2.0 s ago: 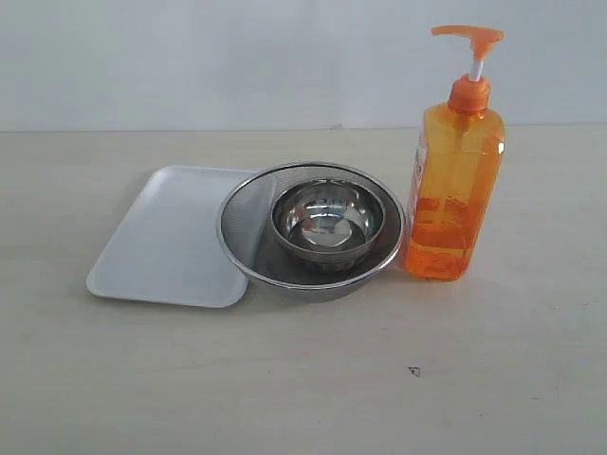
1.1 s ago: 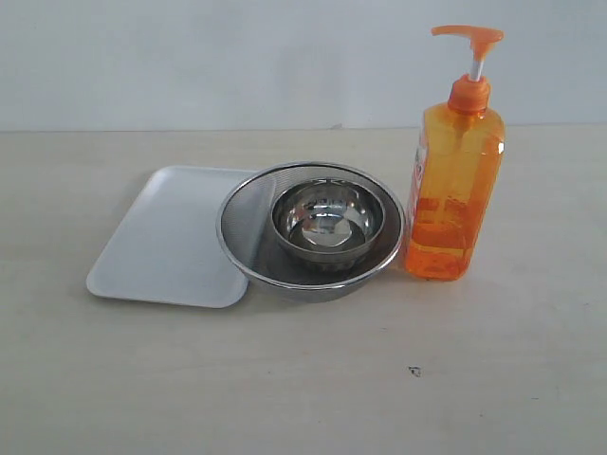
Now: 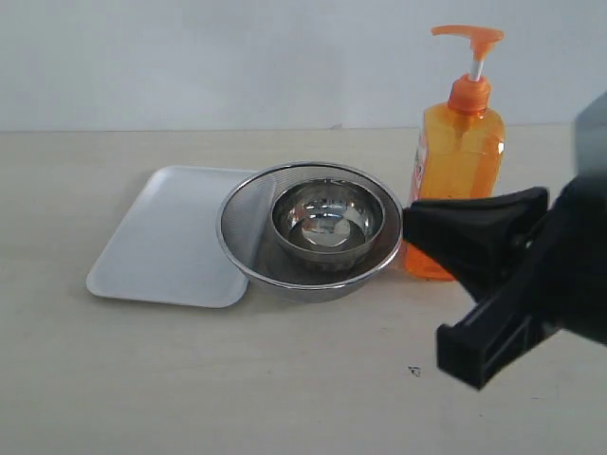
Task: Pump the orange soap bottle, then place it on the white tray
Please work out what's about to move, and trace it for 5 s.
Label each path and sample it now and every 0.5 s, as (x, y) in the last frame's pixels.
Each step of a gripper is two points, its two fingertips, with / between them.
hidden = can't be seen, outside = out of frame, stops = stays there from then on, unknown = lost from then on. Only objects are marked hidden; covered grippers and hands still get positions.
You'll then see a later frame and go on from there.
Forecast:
orange soap pump bottle: (455, 173) (455, 173) (455, 173) (455, 173) (455, 173) (455, 173) (474, 157) (473, 155) (474, 154) (464, 154) (443, 157)
robot's right gripper: (408, 217)/(408, 217) (417, 264)/(417, 264) (447, 222)/(475, 214) (409, 200)/(520, 195) (403, 175)/(516, 157) (425, 157)/(536, 150) (416, 129)/(512, 126) (426, 124)/(522, 120) (436, 134)/(502, 131) (432, 136)/(491, 133) (399, 149)/(453, 133)

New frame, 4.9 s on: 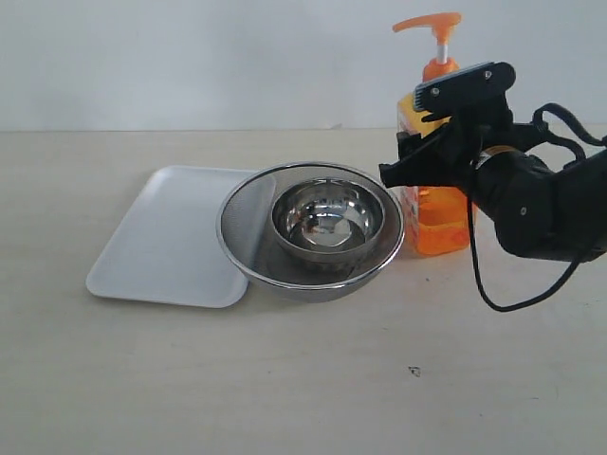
orange soap pump bottle: (440, 154) (456, 171) (467, 186) (458, 185) (451, 186) (431, 173) (438, 174) (427, 170) (421, 168) stops
robot's left gripper: outside outside outside outside outside outside outside (163, 2)/(168, 3) outside outside outside
robot's right gripper: (402, 147)/(457, 131) (419, 165)/(477, 149) (429, 178)/(492, 158) (420, 178)/(480, 152) (411, 181)/(469, 153) (390, 168)/(448, 142) (400, 169)/(457, 142) (396, 164)/(453, 138) (386, 165)/(439, 134) stops

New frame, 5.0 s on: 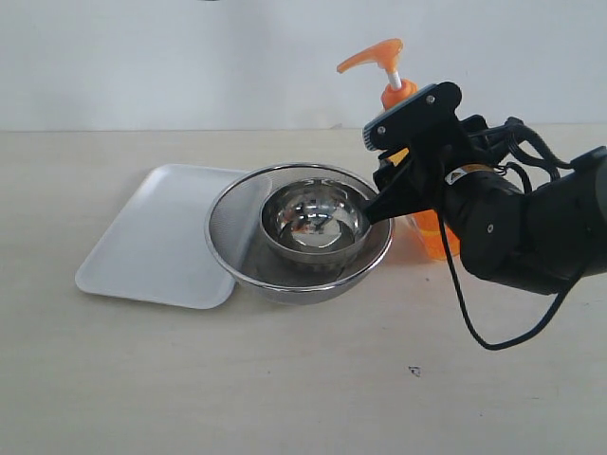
robot's left gripper: outside outside (375, 13)/(378, 15) (386, 20)/(388, 22) (394, 33)/(397, 34) (395, 50)/(398, 52) (398, 54)/(400, 56) (391, 47)/(393, 49) outside (387, 37)/(389, 39) (391, 45)/(394, 47)

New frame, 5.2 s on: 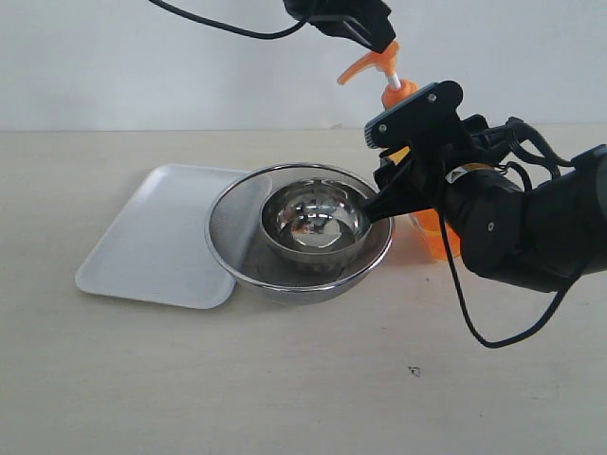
orange soap pump bottle: (422, 168) (430, 167) (432, 167) (432, 152) (455, 114) (382, 52) (177, 59) (138, 108) (145, 149) stops
robot's left gripper: (391, 47)/(393, 49) (406, 58)/(408, 60) (405, 59)/(408, 61) outside outside outside outside stops
robot's right gripper: (384, 165)/(437, 134) (389, 163)/(443, 133) (390, 163)/(444, 134) (380, 165)/(432, 134) (420, 130)/(474, 91) (342, 11)/outside outside (97, 85)/(151, 65) (110, 137)/(157, 111) (109, 138)/(157, 111) (88, 123)/(159, 89)

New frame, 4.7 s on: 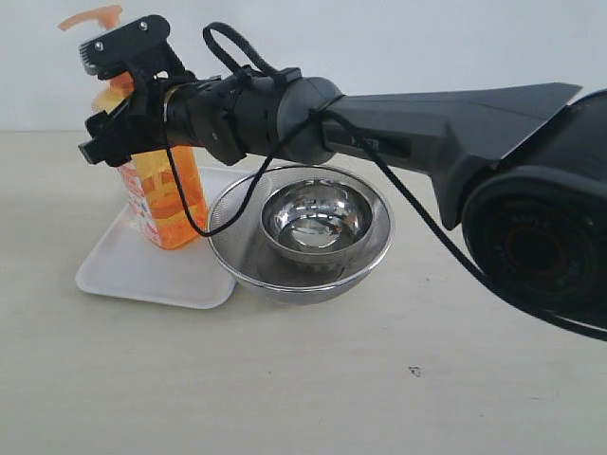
robot's left gripper: outside outside outside outside outside (19, 159)/(25, 158) (42, 129)/(46, 130) (80, 128)/(83, 129) (84, 128)/(88, 129) (95, 119)/(99, 120) (97, 115)/(100, 116)
robot's right gripper: (99, 132)/(158, 102) (95, 129)/(166, 94) (106, 94)/(185, 60) (143, 133)/(219, 93) (154, 125)/(157, 123) (199, 140)/(199, 140) (239, 88)/(239, 88) (224, 92)/(224, 92) (243, 101)/(243, 101) (234, 95)/(234, 95) (238, 105)/(238, 105)

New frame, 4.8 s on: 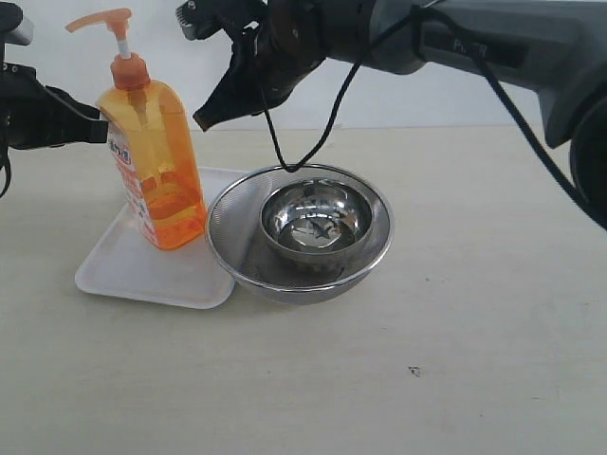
orange soap pump bottle: (150, 149) (154, 147) (157, 146) (155, 144) (153, 143) (151, 138) (149, 132) (154, 131) stops
robot's left gripper: (98, 115)/(101, 116) (100, 114)/(104, 116) (108, 106)/(111, 107) (105, 98)/(108, 99) (97, 102)/(100, 103) (106, 114)/(109, 115) (82, 100)/(85, 101) (116, 86)/(119, 87) (87, 71)/(90, 72) outside outside
robot's right gripper: (240, 102)/(240, 102) (219, 112)/(219, 112) (200, 117)/(200, 117) (189, 123)/(189, 123) (195, 104)/(195, 104) (155, 139)/(155, 139) (189, 95)/(189, 95) (177, 102)/(177, 102) (195, 105)/(195, 105) (238, 30)/(238, 30) outside

